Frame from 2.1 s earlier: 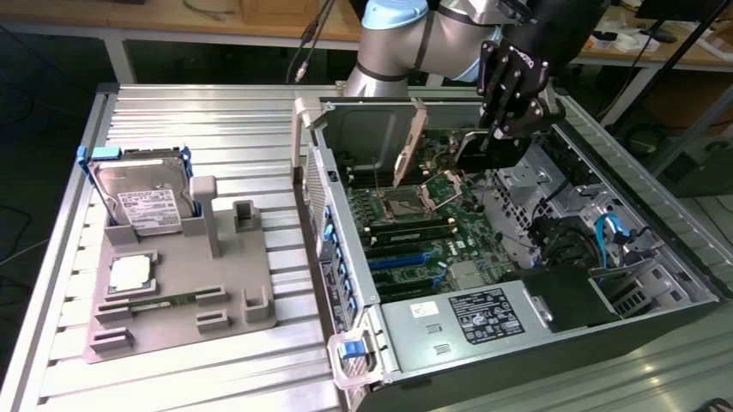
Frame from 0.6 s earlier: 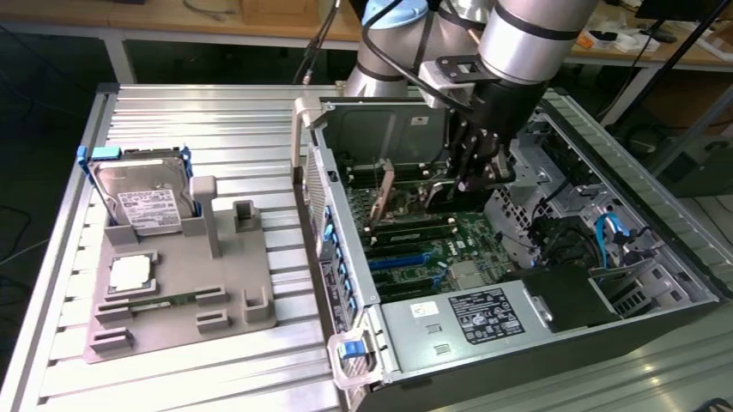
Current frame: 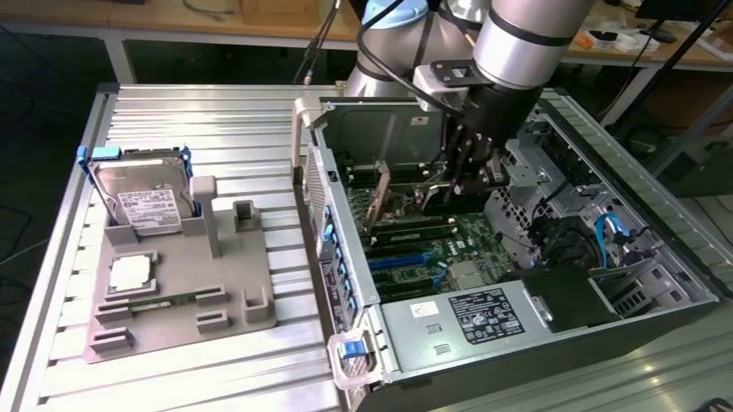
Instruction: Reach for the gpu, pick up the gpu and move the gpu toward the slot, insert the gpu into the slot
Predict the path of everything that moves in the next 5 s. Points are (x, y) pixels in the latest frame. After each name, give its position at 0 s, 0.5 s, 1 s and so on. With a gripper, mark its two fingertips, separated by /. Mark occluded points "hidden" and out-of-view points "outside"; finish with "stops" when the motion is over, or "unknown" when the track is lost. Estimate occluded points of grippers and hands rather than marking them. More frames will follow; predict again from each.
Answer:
graphics card: (428, 198) (426, 202) (423, 208) (420, 214) (418, 218) (416, 222) (415, 225) (414, 229) (412, 233) stops
gripper: (446, 188)/(451, 198) (444, 192)/(449, 202) (445, 199)/(450, 209) (440, 205)/(444, 215) (435, 208)/(440, 218) (433, 211)/(437, 222) (432, 217)/(436, 228) (431, 222)/(435, 233) (428, 225)/(432, 235) (424, 227)/(428, 238) (421, 229)/(425, 240)

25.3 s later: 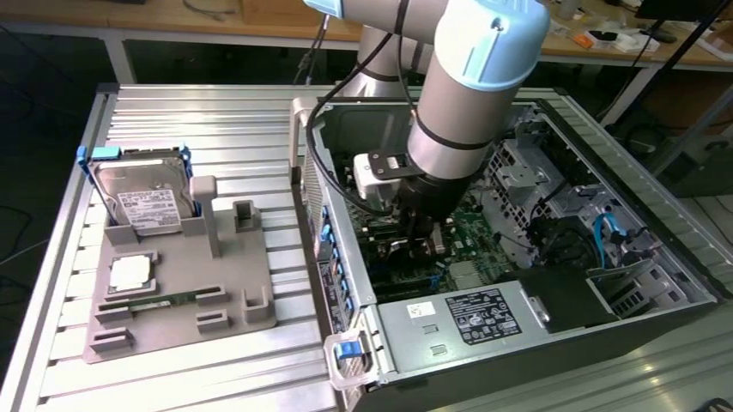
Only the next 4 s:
gripper: (404, 238)/(410, 257) (405, 235)/(412, 254) (406, 232)/(413, 251) (408, 229)/(414, 249) (409, 226)/(416, 245) (409, 226)/(416, 245) (411, 231)/(414, 239) stops

